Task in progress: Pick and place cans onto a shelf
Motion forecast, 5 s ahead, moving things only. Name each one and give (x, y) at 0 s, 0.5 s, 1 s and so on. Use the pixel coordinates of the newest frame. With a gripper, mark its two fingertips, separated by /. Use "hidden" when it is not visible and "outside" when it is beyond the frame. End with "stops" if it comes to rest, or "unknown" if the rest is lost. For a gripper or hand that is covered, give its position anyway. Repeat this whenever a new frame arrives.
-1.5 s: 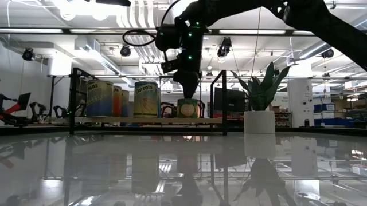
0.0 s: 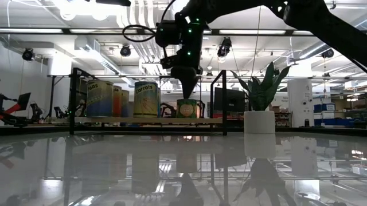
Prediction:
Saucy O's can: hidden hidden hidden hidden hidden hidden hidden (1, 125) (54, 124) (72, 124) (72, 124)
robot's left gripper: (130, 4)/(130, 4) (130, 4)/(130, 4) (130, 4)/(130, 4) (129, 7)/(129, 7) (130, 2)/(130, 2) (44, 39)/(44, 39) outside outside (76, 104)/(76, 104) (78, 93)/(77, 93) (81, 89)/(66, 91)
robot's right gripper: (187, 99)/(187, 99) (189, 101)/(189, 101) (185, 83)/(185, 83) (175, 39)/(175, 39) (195, 31)/(195, 31) (208, 4)/(208, 5) (215, 10)/(215, 10) (214, 7)/(214, 7) (215, 9)/(215, 9) (217, 13)/(217, 13) (217, 13)/(217, 13)

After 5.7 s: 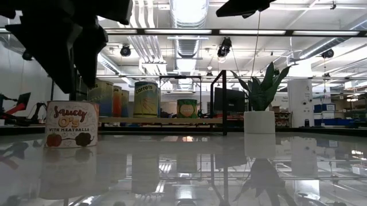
Saucy O's can: (72, 124) (72, 124) (74, 119) (79, 111) (154, 58) (186, 69) (188, 95) (190, 102) (189, 102) (189, 103) (189, 108)
robot's left gripper: (92, 87)/(71, 92) (87, 98)/(69, 98) (82, 113)/(63, 114) (88, 103)/(73, 100) (153, 57)/(150, 48) (184, 63)/(185, 59) (187, 89)/(189, 90) (188, 94)/(190, 96) (187, 94)/(189, 97) (187, 94)/(190, 97) (184, 91)/(186, 94)
robot's right gripper: (217, 13)/(217, 13) (217, 14)/(217, 14) (217, 14)/(217, 14) (218, 15)/(218, 15) (232, 13)/(232, 13) (242, 9)/(242, 9) (242, 10)/(242, 10) stops

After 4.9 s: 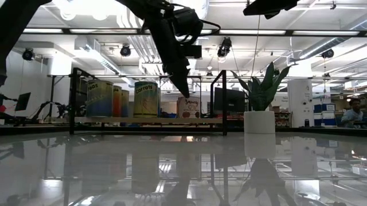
robot's left gripper: (185, 93)/(188, 96) (191, 80)/(196, 81) (191, 88)/(191, 88) (188, 95)/(188, 95) (183, 99)/(183, 99) (184, 98)/(184, 98) (192, 48)/(192, 48) (156, 19)/(156, 19) (121, 14)/(121, 14) (100, 25)/(100, 25) (93, 37)/(93, 37)
robot's right gripper: (243, 12)/(243, 12) (243, 12)/(243, 12) (243, 12)/(243, 12) (243, 12)/(243, 12) (243, 12)/(243, 12) (243, 12)/(243, 12) (243, 14)/(243, 14) (231, 22)/(231, 22) (219, 17)/(219, 17) (243, 26)/(243, 26) (277, 35)/(277, 35)

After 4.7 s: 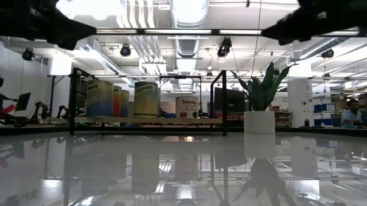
robot's left gripper: (96, 30)/(96, 30) (93, 43)/(93, 42) (93, 52)/(93, 52) (95, 55)/(95, 55) stops
robot's right gripper: (258, 31)/(258, 31) (285, 34)/(285, 34) (291, 55)/(290, 55) (287, 60)/(287, 60) stops

